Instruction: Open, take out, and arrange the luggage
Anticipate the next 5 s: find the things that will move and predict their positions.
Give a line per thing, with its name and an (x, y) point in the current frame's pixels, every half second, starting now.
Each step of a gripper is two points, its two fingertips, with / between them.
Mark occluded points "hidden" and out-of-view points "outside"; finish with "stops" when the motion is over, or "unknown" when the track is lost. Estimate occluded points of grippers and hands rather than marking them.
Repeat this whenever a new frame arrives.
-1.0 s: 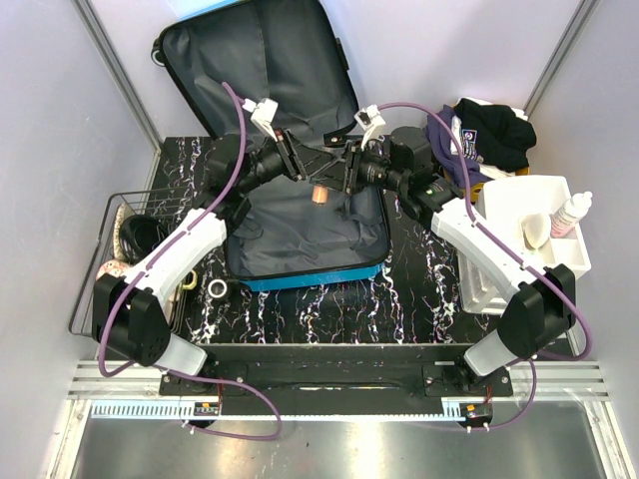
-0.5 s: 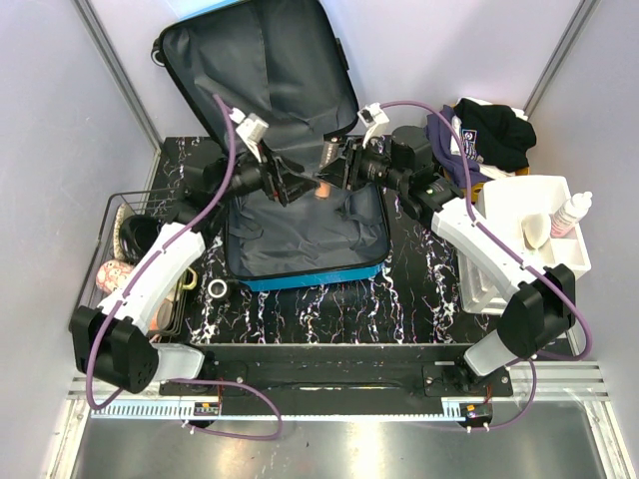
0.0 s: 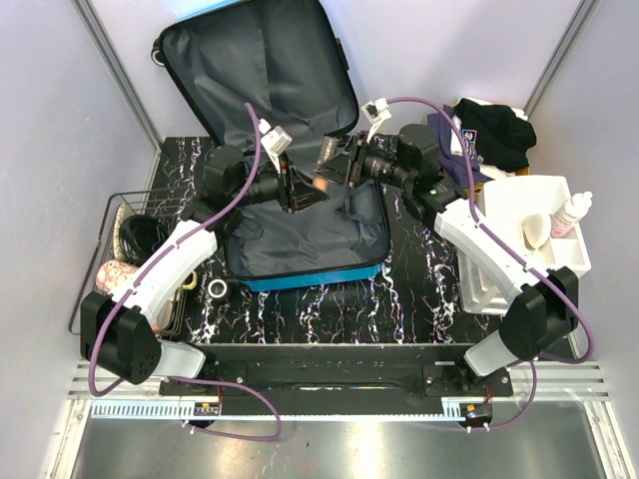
peach bottle with dark cap: (324, 166) (325, 165) (328, 165) (374, 155) hidden hidden hidden hidden hidden (574, 244) hidden
robot's left gripper: (324, 188)/(328, 194) (325, 189)/(330, 194) (328, 188)/(333, 194) (324, 189)/(337, 205) (322, 198)/(335, 217) (328, 207)/(339, 228) (334, 191)/(343, 214) (337, 193)/(347, 213) (333, 187)/(345, 205) (322, 185)/(334, 197) (268, 194)/(286, 198)
robot's right gripper: (313, 170)/(318, 168) (311, 163)/(325, 156) (319, 155)/(328, 151) (349, 145)/(356, 144) (492, 182)/(508, 178) (592, 222)/(607, 231) (611, 218)/(625, 228) (586, 225)/(600, 233) (574, 218)/(608, 235) (550, 204)/(602, 217) (513, 175)/(555, 181)

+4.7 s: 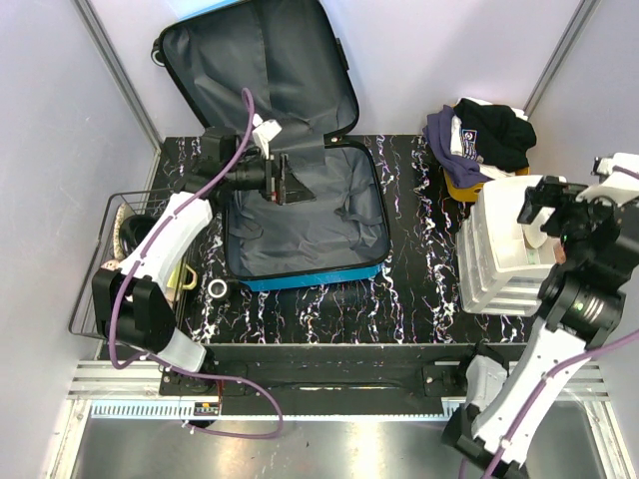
peach bottle with dark cap: (574, 244) hidden (574, 244) (574, 244) (574, 244) (574, 244) (575, 244) (586, 243) (590, 243) (593, 243) (596, 242)
white drawer organizer: (521, 243) (521, 243) (521, 243) (521, 243) (521, 243) (521, 243) (522, 243) (531, 243) (535, 243) (538, 243) (541, 242)
pink and white bottle: hidden (570, 215) (570, 215) (570, 215) (570, 215) (570, 215) (571, 214) (580, 213) (584, 212) (588, 212) (591, 212)
cream oval container: (536, 231) (536, 231) (536, 231) (536, 231) (536, 231) (536, 231) (537, 231) (542, 231) (546, 231) (549, 231) (552, 232)
robot's left gripper: (301, 189)/(316, 196) (240, 199)/(262, 202) (227, 212)/(256, 224) (230, 220)/(260, 233) (226, 217)/(257, 230) (227, 218)/(258, 230) (229, 217)/(260, 230) (231, 216)/(261, 228) (232, 215)/(262, 227) (230, 202)/(261, 214) (224, 202)/(257, 214)
robot's right gripper: (532, 187)/(583, 194) (460, 165)/(496, 163) (394, 203)/(425, 192) (406, 214)/(440, 202) (425, 241)/(460, 230) (427, 264)/(457, 247) (428, 280)/(454, 260) (445, 288)/(469, 266) (452, 281)/(477, 259) (415, 220)/(444, 204) (387, 195)/(416, 186)

